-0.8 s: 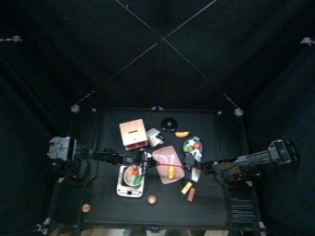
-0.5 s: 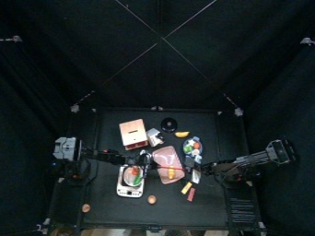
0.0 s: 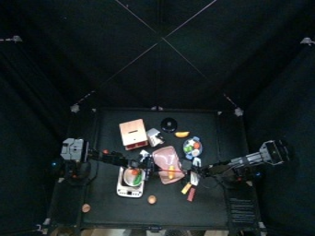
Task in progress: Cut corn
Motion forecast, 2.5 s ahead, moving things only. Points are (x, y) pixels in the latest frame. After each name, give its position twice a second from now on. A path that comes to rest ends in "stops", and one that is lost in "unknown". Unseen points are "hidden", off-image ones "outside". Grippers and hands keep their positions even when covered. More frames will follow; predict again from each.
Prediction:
yellow toy corn half: (171, 169) (171, 169) (171, 169) (171, 169) (172, 168) (177, 166)

